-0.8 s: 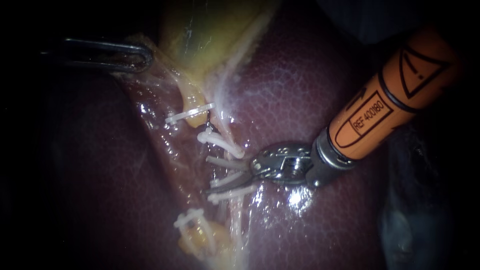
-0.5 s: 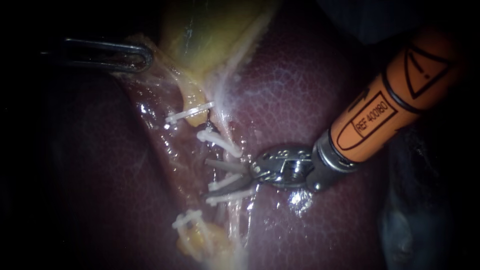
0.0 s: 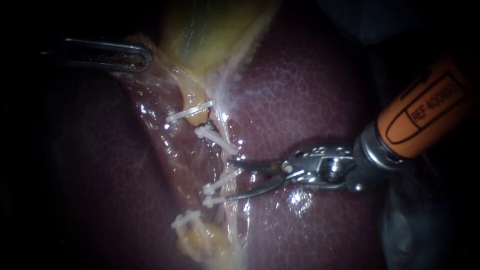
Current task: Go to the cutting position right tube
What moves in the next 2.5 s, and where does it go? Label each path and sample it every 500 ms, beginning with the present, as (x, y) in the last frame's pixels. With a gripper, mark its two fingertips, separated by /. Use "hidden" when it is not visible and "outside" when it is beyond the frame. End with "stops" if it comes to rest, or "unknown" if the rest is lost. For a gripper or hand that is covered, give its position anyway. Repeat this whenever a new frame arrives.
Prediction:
pale pink tube with white clips: (229, 172) (228, 172) (223, 171) (219, 171) (226, 167) (225, 166)
right gripper: (228, 161)/(223, 199) (236, 154)/(238, 184) (213, 159)/(213, 184) (189, 163)/(187, 183) (185, 147)/(204, 174) (181, 146)/(206, 175)

